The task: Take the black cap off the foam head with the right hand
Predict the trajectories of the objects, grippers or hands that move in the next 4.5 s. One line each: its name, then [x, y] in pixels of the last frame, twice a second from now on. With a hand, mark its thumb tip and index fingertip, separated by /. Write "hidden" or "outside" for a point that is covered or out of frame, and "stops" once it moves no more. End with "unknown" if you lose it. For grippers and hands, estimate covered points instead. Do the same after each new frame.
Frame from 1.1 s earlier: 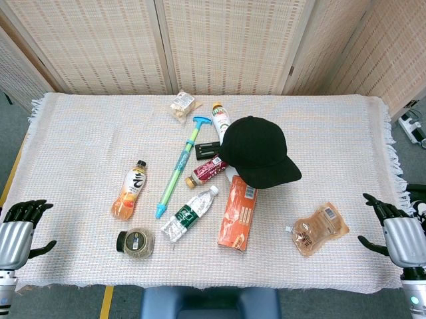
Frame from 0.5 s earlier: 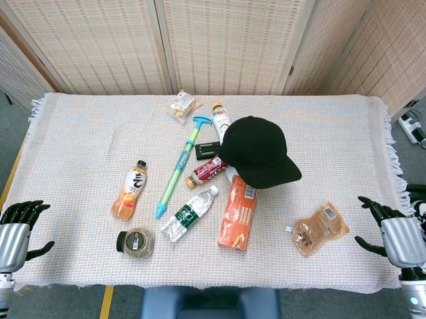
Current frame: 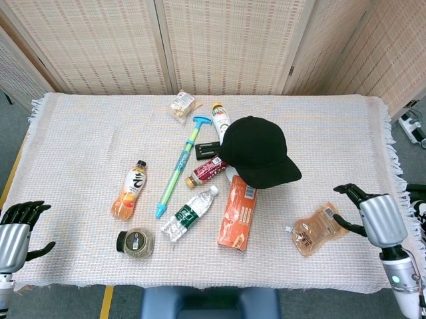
black baseball cap: [258, 152] [258, 153] [256, 154] [254, 146] [255, 128] [262, 115] [295, 111] [323, 148] [312, 160] [311, 171]
left robot hand: [55, 243]/[51, 206] [54, 244]/[50, 207] [53, 245]/[49, 208] [55, 245]/[52, 209] [58, 245]/[55, 209] [61, 246]/[58, 209] [62, 246]/[60, 208] [65, 247]/[63, 209] stops
right robot hand: [334, 215]/[333, 189] [305, 197]/[302, 176] [283, 185]/[278, 169] [277, 169]/[276, 158] [278, 141]/[278, 133] [279, 124]/[277, 113] [310, 119]/[308, 107] [339, 152]/[336, 141] [325, 171]/[322, 158] [331, 200]/[335, 154]

